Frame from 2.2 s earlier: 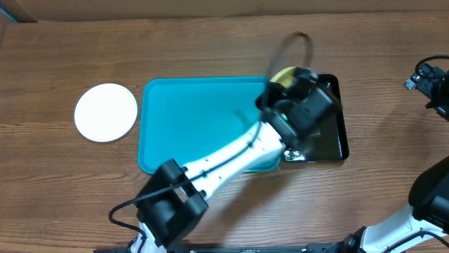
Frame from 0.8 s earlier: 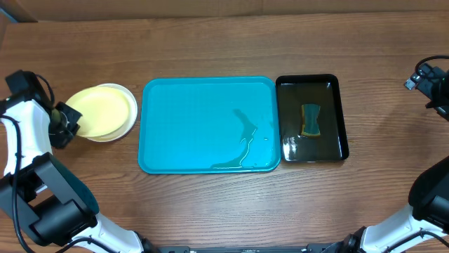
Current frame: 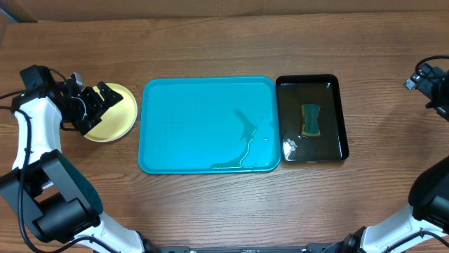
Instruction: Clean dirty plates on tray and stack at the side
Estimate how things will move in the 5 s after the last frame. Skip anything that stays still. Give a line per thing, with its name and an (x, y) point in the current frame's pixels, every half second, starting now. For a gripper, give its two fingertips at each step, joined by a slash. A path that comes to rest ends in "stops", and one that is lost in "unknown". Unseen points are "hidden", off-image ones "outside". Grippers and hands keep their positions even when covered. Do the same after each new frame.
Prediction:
robot's right gripper: (409, 88)/(439, 112) (409, 88)/(439, 112) (391, 72)/(424, 93) (322, 68)/(365, 72) (329, 129)/(373, 118) (348, 163)/(392, 158) (367, 139)/(421, 130) (333, 138)/(377, 131) (330, 141)/(370, 138) (326, 144)/(364, 140) (326, 144)/(363, 140)

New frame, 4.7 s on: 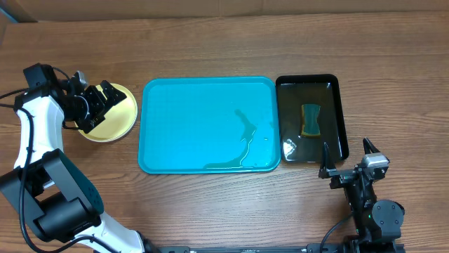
robot's left gripper: (106, 117)/(125, 96) (106, 116)/(125, 96) (96, 117)/(119, 96) (86, 86)/(128, 75) (85, 105)/(134, 101) (106, 137)/(149, 135) (107, 135)/(153, 142) (129, 141)/(167, 143) (130, 149)/(166, 148) stops

